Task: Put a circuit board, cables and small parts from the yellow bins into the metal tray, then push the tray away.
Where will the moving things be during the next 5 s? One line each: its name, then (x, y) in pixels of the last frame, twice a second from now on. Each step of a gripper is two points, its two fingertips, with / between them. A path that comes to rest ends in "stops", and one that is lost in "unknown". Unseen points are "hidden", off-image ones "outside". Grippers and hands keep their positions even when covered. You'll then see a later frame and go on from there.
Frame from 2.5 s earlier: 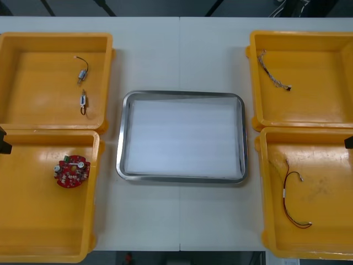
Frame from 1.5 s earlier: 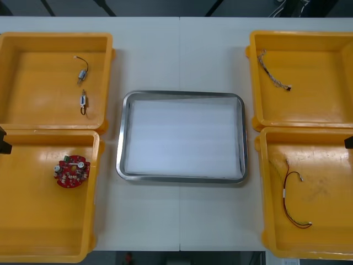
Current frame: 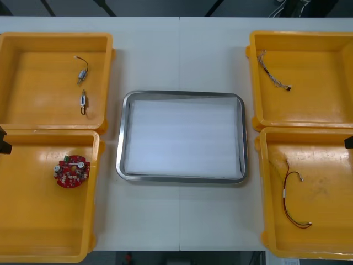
robot's left gripper: (9, 150)/outside (9, 150)/outside (9, 150)/outside (11, 150)/outside (19, 150)/outside (33, 153)/(12, 156) (44, 160)/(24, 163) (57, 167)/(39, 169) (57, 160)/(39, 163) (63, 164)/(45, 166) (65, 165)/(47, 168)
robot's right gripper: (345, 145)/outside (345, 145)/outside (345, 145)/outside (338, 163)/outside (318, 176)/(338, 185) (293, 184)/(312, 193) (284, 190)/(301, 199) (281, 195)/(298, 202) (278, 198)/(295, 204) (281, 199)/(289, 202) (284, 199)/(285, 199)

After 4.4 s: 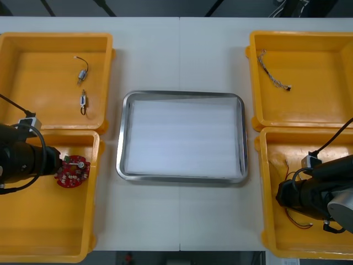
red circuit board: (72, 172) (72, 172) (72, 172) (71, 172) (70, 171) (61, 166) (49, 159) (40, 150) (42, 135) (54, 120) (95, 115)
red, black and yellow cable: (288, 195) (291, 193) (302, 185) (325, 175) (326, 161) (325, 155) (324, 151) (324, 146) (323, 141) (322, 137) (321, 136)
robot's left gripper: (61, 163)/(43, 165) (64, 165)/(47, 167) (65, 167)/(48, 170) (62, 169)/(53, 170) (59, 169)/(54, 170) (52, 168)/(47, 169) (43, 170)/(37, 171) (23, 146)/(16, 146) (15, 135)/(8, 135) (40, 117)/(33, 117) (82, 114)/(76, 117)
robot's right gripper: (279, 198)/(292, 203) (284, 200)/(285, 200) (300, 187)/(301, 187) (326, 182)/(327, 182) (326, 168)/(327, 168) (317, 160)/(318, 160) (322, 157)/(323, 157) (326, 154)/(327, 154) (326, 151)/(327, 151) (325, 146)/(326, 145) (325, 145)/(326, 145)

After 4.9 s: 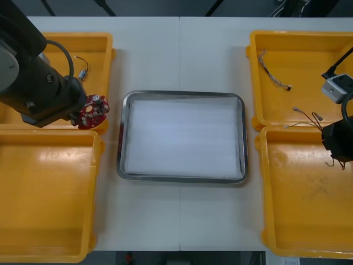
red circuit board: (89, 112) (119, 124) (140, 135) (145, 144) (147, 148) (148, 152) stops
red, black and yellow cable: (321, 136) (321, 136) (321, 136) (321, 136) (321, 136) (322, 136) (322, 136) (321, 137) (310, 141) (270, 139) (237, 142)
robot's left gripper: (77, 114)/(71, 117) (108, 125)/(103, 128) (128, 136)/(123, 138) (134, 144)/(129, 147) (140, 147)/(134, 149) (143, 149)/(134, 153) (148, 144)/(131, 150) (129, 121)/(109, 129) (68, 86)/(46, 96) (34, 62)/(14, 73) (24, 51)/(5, 60)
robot's right gripper: (325, 145)/(326, 145) (325, 145)/(326, 145) (325, 145)/(326, 145) (325, 145)/(326, 145) (325, 145)/(326, 144) (326, 145)/(326, 144) (326, 145)/(326, 144) (325, 145)/(326, 145) (316, 151)/(317, 151) (276, 145)/(276, 144) (241, 145)/(241, 144)

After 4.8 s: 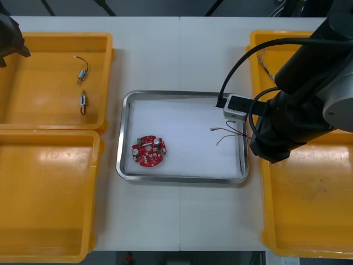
red, black and yellow cable: (247, 138) (222, 147) (202, 155) (202, 158) stops
small metal part with curved wire: (82, 72) (82, 72) (82, 72) (82, 72) (82, 72) (82, 72) (82, 72) (82, 72) (82, 72) (82, 72) (72, 69)
robot's left gripper: (27, 55)/(6, 65) (36, 60)/(18, 68) (52, 69)/(34, 75) (63, 58)/(46, 65) (68, 51)/(53, 57) (81, 65)/(66, 68) (92, 66)/(77, 69) (97, 72)/(83, 75) (91, 72)/(83, 74) (90, 73)/(85, 73) (78, 71)/(73, 72)
robot's right gripper: (254, 143)/(254, 142) (221, 151)/(221, 150) (207, 163)/(207, 162) (204, 170)/(208, 153) (213, 155)/(219, 138) (251, 119)/(268, 111) (292, 98)/(313, 99) (309, 93)/(329, 93) (308, 74)/(327, 73) (294, 70)/(310, 66) (279, 68)/(294, 65)

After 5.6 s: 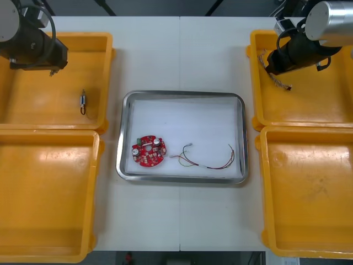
gray twisted cable: (272, 72) (272, 72) (272, 72) (271, 72) (278, 69) (287, 66) (296, 63) (303, 57) (307, 64) (301, 68) (264, 81)
small metal part with curved wire: (54, 63) (60, 68) (70, 75) (99, 85) (117, 94) (132, 103) (147, 112) (152, 118) stops
robot's left gripper: (62, 67)/(57, 67) (68, 72)/(63, 74) (74, 78)/(69, 79) (106, 90)/(101, 92) (137, 104)/(132, 106) (149, 112)/(145, 113) (157, 115)/(152, 117) (160, 112)/(146, 117) (154, 102)/(135, 106) (112, 74)/(92, 82) (86, 69)/(65, 72)
robot's right gripper: (267, 72)/(281, 68) (264, 76)/(278, 72) (261, 76)/(275, 73) (266, 75)/(266, 75) (265, 74)/(266, 74) (274, 71)/(275, 71) (292, 65)/(292, 65) (300, 57)/(301, 57) (305, 67)/(305, 67) (305, 67)/(306, 66) (278, 71)/(278, 71)

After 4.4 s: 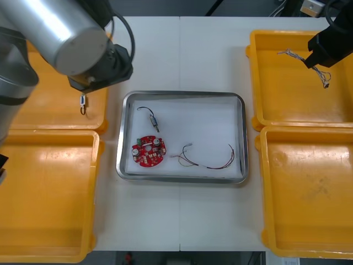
gray twisted cable: (308, 66) (272, 78) (235, 91) (216, 104) (208, 116) (203, 121) stops
small metal part with looped wire: (83, 102) (83, 102) (83, 102) (83, 102) (83, 102) (83, 102) (82, 102) (73, 95) (65, 80) (59, 68) (74, 66)
robot's left gripper: (122, 78)/(102, 85) (88, 69)/(67, 72) (82, 74)/(63, 76) (80, 80)/(63, 83) (90, 99)/(74, 102) (93, 101)/(77, 103) (88, 102)/(82, 102) (80, 95)/(75, 96) (57, 75)/(51, 76) (56, 65)/(50, 66) (79, 62)/(72, 64)
robot's right gripper: (306, 67)/(306, 67) (287, 69)/(287, 69) (236, 88)/(236, 88) (209, 109)/(209, 109) (207, 122)/(207, 122) (202, 130)/(202, 115) (208, 129)/(209, 112) (239, 104)/(252, 92) (286, 100)/(305, 94) (339, 117)/outside outside

